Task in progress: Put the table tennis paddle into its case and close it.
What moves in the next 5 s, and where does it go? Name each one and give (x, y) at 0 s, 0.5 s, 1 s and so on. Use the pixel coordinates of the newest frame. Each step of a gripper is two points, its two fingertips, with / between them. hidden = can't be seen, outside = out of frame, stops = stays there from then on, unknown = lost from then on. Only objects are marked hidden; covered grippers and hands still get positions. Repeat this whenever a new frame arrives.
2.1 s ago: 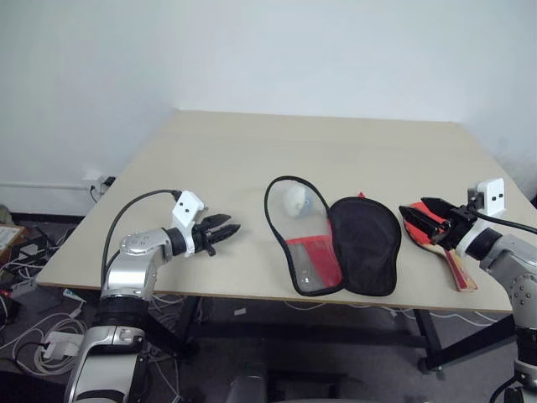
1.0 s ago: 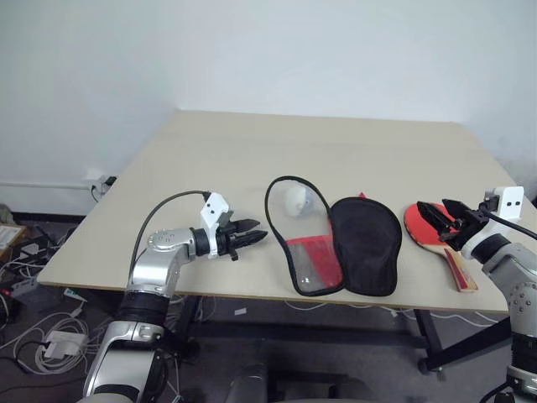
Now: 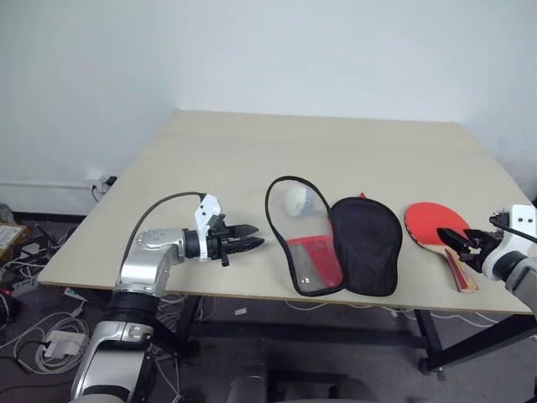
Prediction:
red table tennis paddle: (441, 235) (441, 235) (441, 235) (439, 227) (441, 192) (390, 203) (367, 217) (364, 229) (367, 233) (373, 233) (372, 233)
right gripper: (437, 229)/(464, 230) (438, 257)/(457, 255) (435, 256)/(456, 252) (440, 252)/(454, 248) (442, 222)/(456, 219) (389, 227)/(402, 224) (366, 239)/(378, 236) (363, 251)/(375, 248) (366, 256)/(379, 253) (370, 256)/(384, 252) (368, 250)/(389, 247)

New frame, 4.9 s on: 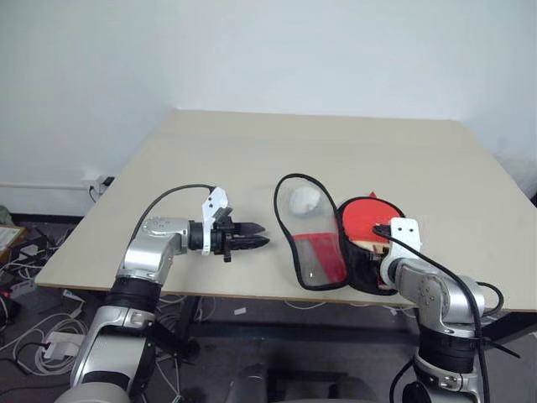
red and black paddle case: (341, 237) (341, 234) (341, 231) (359, 231) (371, 237) (373, 238) (373, 238) (376, 238) (376, 238) (376, 239) (382, 240)
left gripper: (265, 229)/(270, 240) (271, 231)/(276, 242) (277, 233)/(282, 245) (323, 226)/(327, 240) (357, 235)/(363, 246) (335, 249)/(339, 253) (353, 251)/(357, 255) (350, 252)/(354, 255) (353, 251)/(357, 254) (348, 245)/(351, 248) (366, 251)/(370, 255)
right gripper: (367, 254)/(386, 251) (374, 232)/(399, 230) (381, 210)/(411, 209) (444, 146)/(476, 160) (453, 164)/(488, 180) (404, 197)/(435, 202) (419, 217)/(451, 217) (426, 219)/(459, 222) (427, 222)/(460, 225) (425, 226)/(459, 230) (425, 228)/(460, 233)

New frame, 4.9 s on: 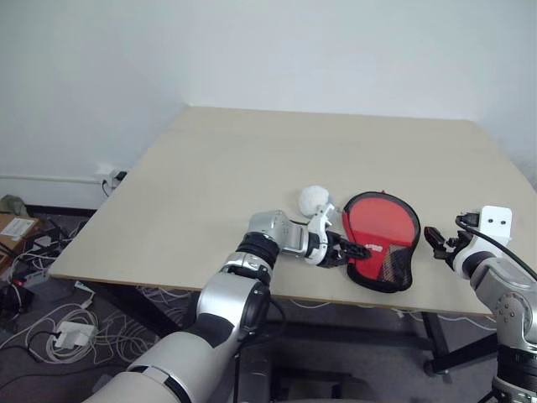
red table tennis paddle: (383, 233) (382, 233) (382, 235) (381, 245) (381, 254) (385, 263) (389, 273) (393, 277) stops
red and black paddle case: (382, 240) (381, 240) (382, 243) (380, 253) (381, 264) (385, 274) (390, 283) (394, 289) stops
white and blue plush zipper charm: (315, 201) (314, 201) (314, 201) (314, 203) (319, 209) (324, 215) (329, 222) stops
left gripper: (367, 250)/(371, 254) (361, 254)/(365, 259) (361, 259)/(365, 263) (358, 268)/(361, 273) (361, 284)/(365, 290) (362, 286)/(366, 294) (362, 285)/(367, 293) (344, 276)/(350, 287) (326, 264)/(334, 281) (331, 260)/(340, 279) (345, 262)/(353, 283)
right gripper: (425, 228)/(459, 233) (428, 230)/(462, 235) (431, 228)/(464, 233) (433, 227)/(467, 233) (435, 227)/(469, 233) (430, 225)/(463, 231) (422, 224)/(455, 229) (403, 220)/(435, 222) (369, 215)/(399, 208) (360, 203)/(388, 197) (350, 209)/(377, 203)

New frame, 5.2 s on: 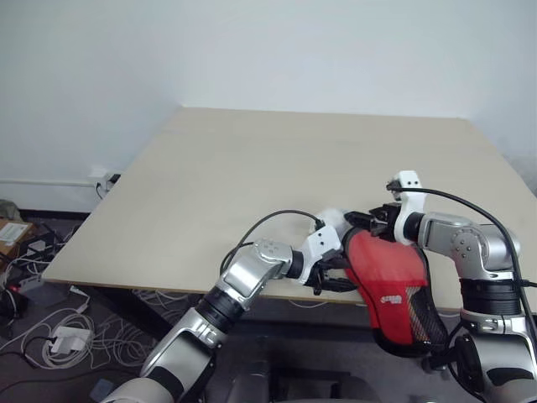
white and blue plush zipper charm: (331, 226) (331, 226) (331, 226) (330, 227) (329, 231) (327, 230) (325, 229) (325, 219) (329, 207) (346, 197) (361, 204)
left gripper: (352, 264)/(358, 286) (358, 258)/(367, 280) (337, 216)/(346, 237) (321, 200)/(330, 217) (323, 217)/(331, 235) (322, 222)/(331, 240) (321, 227)/(331, 245) (321, 218)/(329, 233) (324, 202)/(330, 214) (339, 195)/(346, 206) (356, 203)/(366, 216)
right gripper: (344, 216)/(370, 211) (347, 192)/(370, 194) (362, 249)/(386, 243) (362, 251)/(383, 243) (368, 249)/(379, 243) (368, 249)/(379, 243) (368, 249)/(378, 243) (367, 249)/(378, 244) (367, 250)/(378, 245) (367, 254)/(378, 249) (367, 257)/(378, 252)

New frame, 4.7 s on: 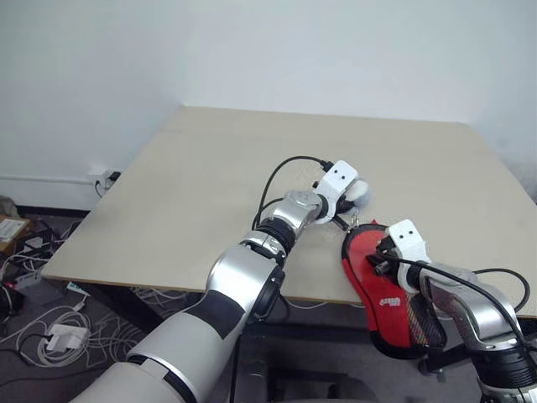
red table tennis paddle: (391, 278) (391, 278) (391, 278) (390, 278) (389, 277) (389, 277) (390, 278) (394, 281) (398, 284) (398, 287) (400, 294)
red and black paddle case: (392, 290) (392, 290) (392, 290) (391, 289) (390, 289) (390, 289) (391, 289) (394, 292) (397, 296) (398, 299) (399, 306)
white and blue plush zipper charm: (355, 196) (366, 210) (364, 209) (362, 209) (360, 210) (363, 206) (387, 204) (439, 230) (469, 268) (469, 298) (468, 328)
left gripper: (347, 194)/(354, 205) (362, 209)/(373, 224) (339, 214)/(349, 228) (352, 229)/(361, 247) (364, 245)/(373, 266) (367, 247)/(376, 269) (368, 248)/(378, 269) (370, 251)/(380, 272) (371, 253)/(381, 274) stops
right gripper: (367, 257)/(378, 251) (368, 258)/(378, 252) (380, 232)/(394, 228) (367, 221)/(382, 217) (355, 210)/(370, 205) (357, 207)/(369, 202) (381, 205)/(392, 201) (433, 228)/(445, 225) (465, 268)/(478, 265) (467, 306)/(481, 300) (467, 338)/(482, 331)

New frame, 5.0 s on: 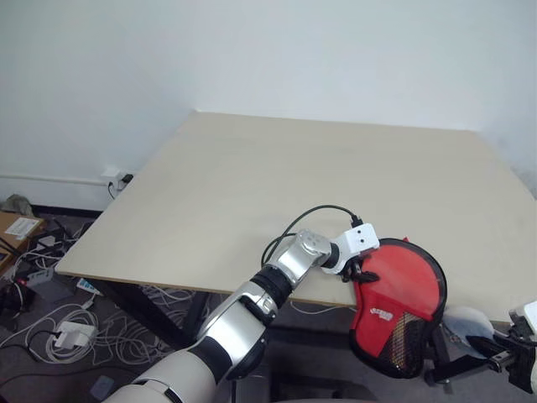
white and blue plush zipper charm: (468, 328) (461, 272) (461, 275) (454, 300) (441, 337) (431, 338) (435, 339) (436, 340) (437, 341) (444, 346) (446, 346)
right gripper: (467, 338)/(482, 331) (460, 276)/(474, 273) (459, 255)/(482, 255) (461, 250)/(493, 252) (461, 287)/(496, 289) (443, 332)/(473, 330) (432, 341)/(460, 336) (426, 342)/(453, 337) (427, 339)/(447, 333) (434, 344)/(449, 336) (435, 346)/(451, 338)

